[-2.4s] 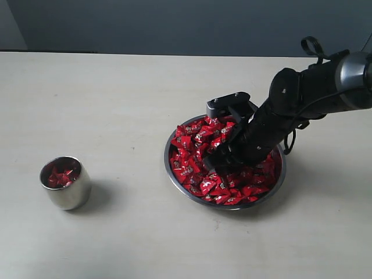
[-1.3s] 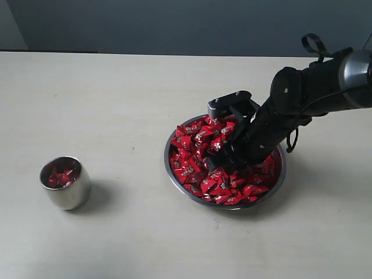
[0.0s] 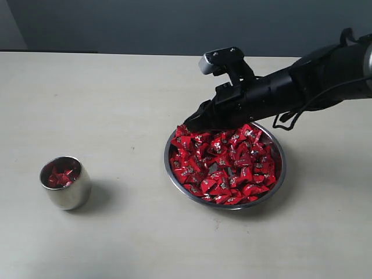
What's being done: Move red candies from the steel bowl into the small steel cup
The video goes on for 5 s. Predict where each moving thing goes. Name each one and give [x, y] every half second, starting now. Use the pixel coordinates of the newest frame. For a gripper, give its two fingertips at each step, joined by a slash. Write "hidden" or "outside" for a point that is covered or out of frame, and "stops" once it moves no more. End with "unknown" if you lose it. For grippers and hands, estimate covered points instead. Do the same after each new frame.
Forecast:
red wrapped candy: [191, 128] [137, 129] [97, 154] [66, 173] [65, 172] [65, 172] [66, 168] stops
robot's right gripper: [185, 127]/[193, 124] [123, 124]/[130, 118] [52, 156]/[59, 147] [53, 162]/[60, 154] [53, 162]/[60, 154] [50, 165]/[64, 152] [48, 162]/[62, 148] [74, 110]/[89, 99] [162, 66]/[172, 60] [233, 32]/[244, 29] [307, 58]/[320, 57]

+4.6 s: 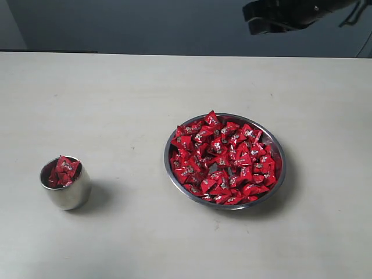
robot's right gripper: [250, 29]/[262, 27] [311, 75]/[324, 74] [294, 106]/[307, 106] [256, 128]/[268, 125] [231, 136]/[243, 135] [218, 155]/[232, 154] [214, 153]/[233, 152] [214, 160]/[233, 159] [215, 162]/[233, 162] [216, 163]/[232, 163] [217, 165]/[229, 165]

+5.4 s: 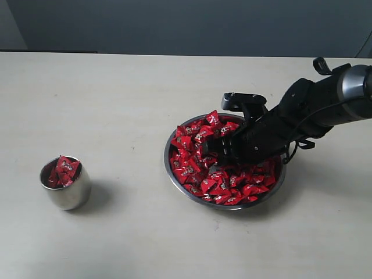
red wrapped candy: [67, 166] [67, 166] [67, 166] [67, 166] [67, 166] [67, 168] [67, 170] [67, 171] [66, 178] hidden hidden
red wrapped candy: hidden hidden hidden hidden [86, 133] [64, 152] [52, 164] [53, 164] [56, 173] [58, 173] [60, 173]
robot's right gripper: [218, 166]/[228, 166] [219, 134]/[229, 133] [228, 85]/[239, 82] [191, 101]/[200, 97] [113, 117]/[120, 113] [52, 152]/[60, 145] [41, 174]/[50, 166] [48, 166]/[57, 158] [48, 179]/[57, 171] [53, 181]/[62, 173] [55, 181]/[64, 173]

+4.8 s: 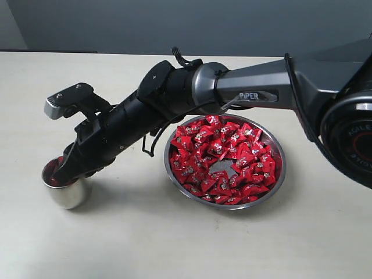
red wrapped candy: [60, 173] [61, 172] [66, 170] [69, 163] stops
robot's right gripper: [55, 181]/[64, 173] [53, 179]/[63, 171] [44, 176]/[60, 163] [33, 163]/[50, 150] [36, 147]/[53, 134] [42, 112]/[61, 99] [37, 84]/[57, 70] [61, 66]/[61, 66] [65, 48]/[65, 48] [120, 0]/[121, 0] outside

